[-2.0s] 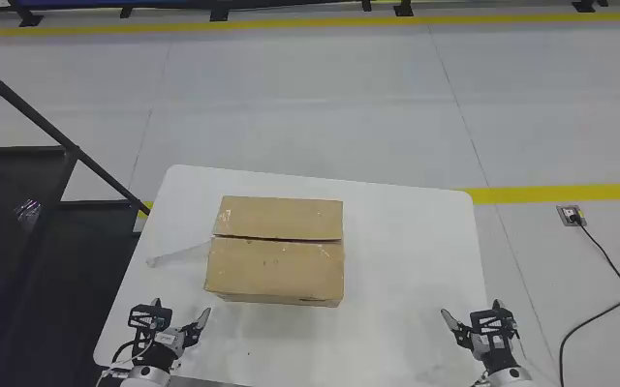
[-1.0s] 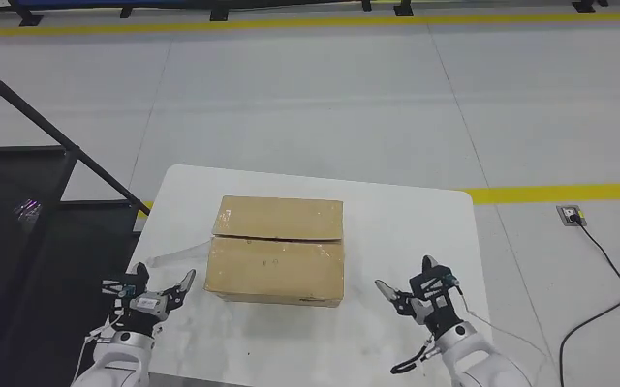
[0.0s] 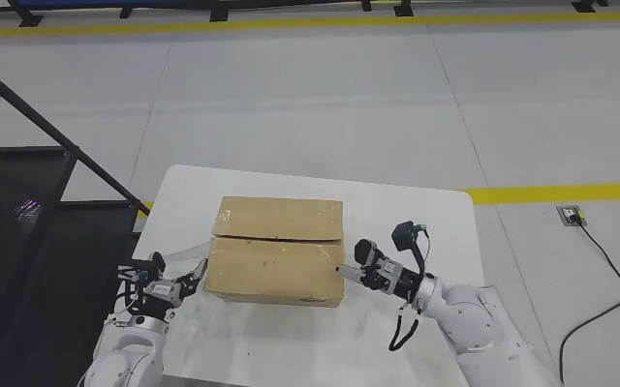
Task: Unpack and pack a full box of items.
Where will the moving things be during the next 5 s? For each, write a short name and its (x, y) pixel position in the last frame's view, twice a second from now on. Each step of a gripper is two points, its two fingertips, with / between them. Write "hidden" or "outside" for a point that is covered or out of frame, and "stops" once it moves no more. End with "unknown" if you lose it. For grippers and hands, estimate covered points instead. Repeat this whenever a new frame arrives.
cardboard box: (276, 252) (275, 256) (275, 261) (274, 264) (275, 264) (275, 264) (275, 264) (276, 255) stops
robot's left gripper: (153, 255)/(210, 261) (152, 254)/(209, 261) (152, 248)/(208, 258) (175, 277)/(217, 317) (183, 287)/(221, 329) (186, 287)/(225, 329) (186, 289)/(226, 330) (191, 287)/(230, 328) (191, 287)/(232, 327) (151, 274)/(202, 302) (137, 268)/(192, 284)
robot's right gripper: (337, 271)/(357, 246) (335, 267)/(342, 241) (339, 335)/(329, 285) (327, 385)/(322, 330) (334, 317)/(321, 281) (320, 267)/(317, 268) (315, 216)/(323, 227) (304, 177)/(328, 181) (300, 177)/(328, 184) (269, 205)/(286, 201) (251, 229)/(275, 227)

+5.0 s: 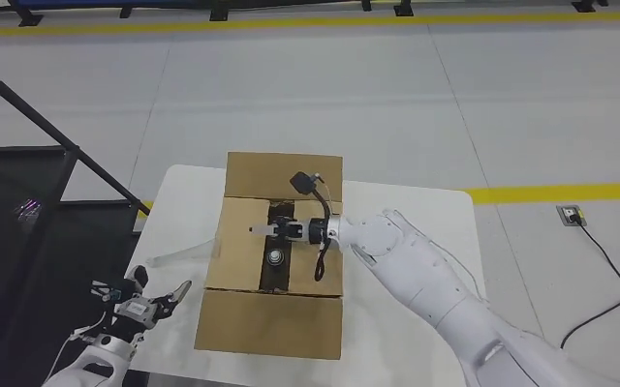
robot's left gripper: (137, 268)/(192, 284) (139, 274)/(196, 297) (165, 277)/(217, 310) (179, 260)/(233, 287) (133, 259)/(196, 269) (117, 276)/(182, 280) (102, 269)/(171, 270) (120, 249)/(190, 269) (221, 244)/(272, 285) (227, 246)/(273, 268) (275, 260)/(309, 272)
robot's right gripper: (251, 229)/(275, 227) (245, 229)/(273, 235) (237, 219)/(254, 229) (217, 222)/(231, 227) (210, 229)/(221, 224) (231, 257)/(234, 225) (246, 265)/(247, 228) (279, 269)/(276, 223) (324, 284)/(318, 236) (333, 276)/(327, 229) (370, 267)/(363, 223)

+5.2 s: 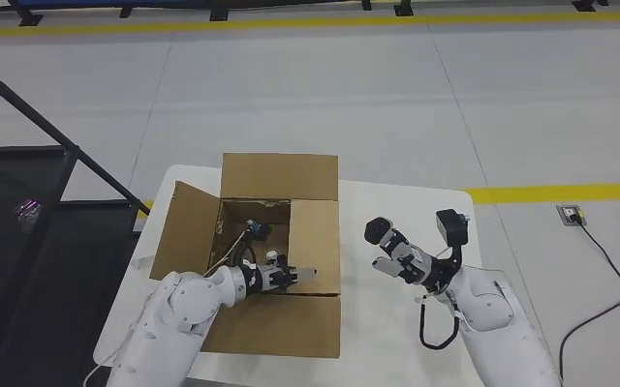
dark blue spray can: (273, 260) (273, 260) hidden hidden hidden (273, 260) (273, 260) (273, 260) (273, 260) (272, 243) (272, 223)
robot's left gripper: (284, 263)/(316, 272) (293, 254)/(317, 262) (315, 239)/(344, 255) (343, 238)/(378, 252) (354, 244)/(390, 256) (327, 215)/(361, 228) (190, 197)/(209, 199) (134, 232)/(140, 227) stops
robot's right gripper: (376, 266)/(369, 223) (384, 263)/(375, 220) (418, 259)/(409, 218) (470, 260)/(457, 228) (468, 260)/(455, 228) (421, 243)/(426, 205) (298, 247)/(322, 201) (252, 285)/(283, 240) (250, 279)/(281, 237) (262, 258)/(270, 248) (248, 221)/(259, 210)

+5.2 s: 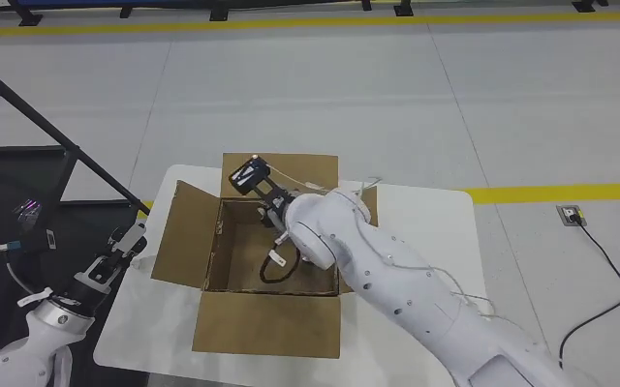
dark blue spray can: (271, 215) (388, 189) (435, 219) (440, 239) stops
silver cylindrical metal part: (308, 255) (308, 255) (308, 255) (308, 255) (308, 255) (308, 255) (308, 255) (308, 255) (308, 255) (306, 255) (334, 237)
robot's right gripper: (263, 208)/(275, 197) (386, 181)/(402, 175) (434, 208)/(448, 207) (438, 229)/(451, 229) (428, 234)/(451, 234) (413, 208)/(468, 206) (295, 236)/(340, 195) (281, 269)/(318, 233) (287, 273)/(322, 242) (297, 255)/(305, 248) (287, 227)/(297, 220)

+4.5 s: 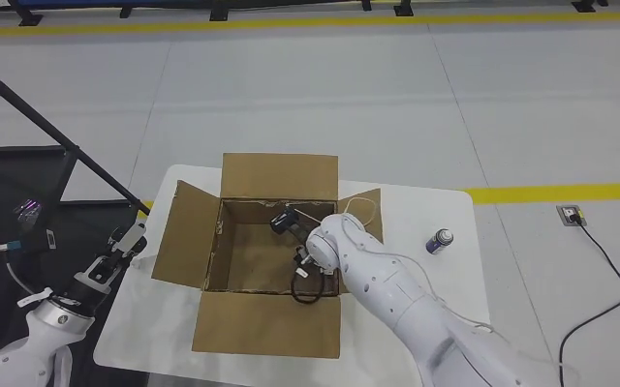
silver cylindrical metal part: (306, 255) (334, 237) (376, 223) (422, 256) (432, 273) (431, 277) (428, 278) stops
robot's left gripper: (134, 232)/(141, 227) (134, 232)/(141, 227) (134, 232)/(141, 227) (134, 232)/(141, 227) (134, 232)/(141, 227) (134, 232)/(141, 227) (134, 232)/(141, 227) (134, 232)/(141, 227) (124, 235)/(137, 227) (123, 242)/(137, 231) (131, 239)/(146, 230)
robot's right gripper: (297, 255)/(305, 248) (287, 227)/(297, 220) (372, 217)/(385, 212) (418, 252)/(430, 252) (430, 271)/(442, 272) (427, 273)/(438, 274) (421, 275)/(438, 276) (410, 259)/(454, 260) (357, 235)/(395, 217) (336, 233)/(368, 224) (349, 234)/(384, 227)

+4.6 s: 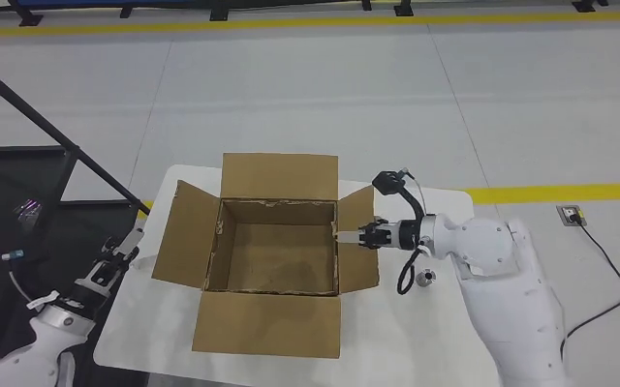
silver cylindrical metal part: (425, 278) (425, 278) (425, 278) (425, 278) (425, 278) (427, 271) (432, 254) (407, 222) hidden hidden hidden
robot's right gripper: (335, 237)/(367, 228) (354, 232)/(390, 225) (352, 234)/(388, 225) (404, 275)/(453, 259) (406, 280)/(458, 277) (407, 278)/(446, 276) (422, 263)/(432, 262) (401, 219)/(413, 215) (304, 213)/(314, 206) (280, 241)/(288, 233) (277, 257)/(284, 250)

